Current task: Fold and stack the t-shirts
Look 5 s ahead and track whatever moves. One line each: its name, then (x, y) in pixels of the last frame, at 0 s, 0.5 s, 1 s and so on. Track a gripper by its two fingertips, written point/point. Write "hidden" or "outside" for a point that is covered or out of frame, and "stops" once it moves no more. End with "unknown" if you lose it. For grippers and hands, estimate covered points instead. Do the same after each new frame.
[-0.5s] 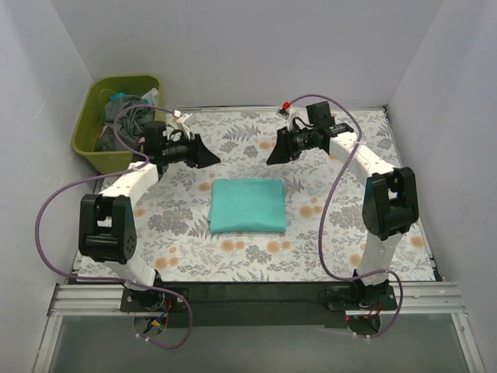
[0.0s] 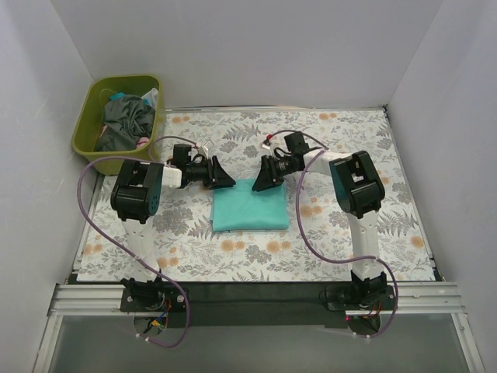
folded teal t-shirt: (249, 205) (249, 200) (249, 195) (255, 189) (262, 184) (269, 179) (333, 152) (352, 134) (354, 139) stops
robot's left gripper: (232, 185)/(236, 182) (231, 177)/(234, 175) (243, 219)/(246, 216) (230, 204)/(234, 201) (166, 150)/(179, 149) (164, 160)/(177, 158) (168, 167)/(187, 163) (170, 166)/(188, 161) (170, 162)/(188, 159) stops
robot's right gripper: (253, 189)/(257, 189) (262, 179)/(266, 179) (260, 219)/(263, 220) (269, 204)/(274, 205) (235, 200)/(255, 186) (256, 191)/(279, 181) (329, 158)/(351, 151) (340, 142)/(361, 132) (346, 149)/(365, 136) (348, 140)/(370, 129) (345, 150)/(367, 145)

